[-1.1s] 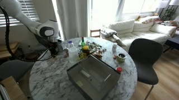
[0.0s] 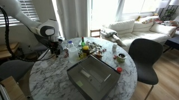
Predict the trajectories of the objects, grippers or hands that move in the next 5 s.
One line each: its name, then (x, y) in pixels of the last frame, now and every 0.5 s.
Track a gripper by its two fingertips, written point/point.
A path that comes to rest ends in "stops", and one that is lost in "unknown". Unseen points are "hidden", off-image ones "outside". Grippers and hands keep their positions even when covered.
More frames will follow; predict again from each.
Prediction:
small wooden block: (54, 57) (54, 57) (54, 57) (54, 57) (54, 57) (54, 57) (54, 55) (50, 52) (44, 55) (41, 58) (41, 61)
gripper: (57, 57)/(53, 54) (57, 54)/(52, 51) (55, 55)/(50, 52) (55, 55)/(50, 52) (56, 56)/(51, 53) (56, 57)/(53, 55) (55, 56)/(54, 55) (51, 55)/(49, 53) (44, 55)/(41, 54) (42, 60)/(39, 59) (43, 60)/(40, 59)

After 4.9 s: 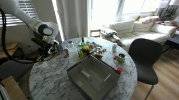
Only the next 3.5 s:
small wooden block: (40, 61) (42, 60) (43, 61) (44, 62) (45, 63) stops
gripper: (42, 61)/(40, 59) (43, 60)/(41, 59) (44, 61)/(42, 60) (46, 61)/(44, 59) (47, 62)/(45, 61) (48, 62)/(43, 59) (51, 58)/(46, 54) (52, 51)/(46, 48)

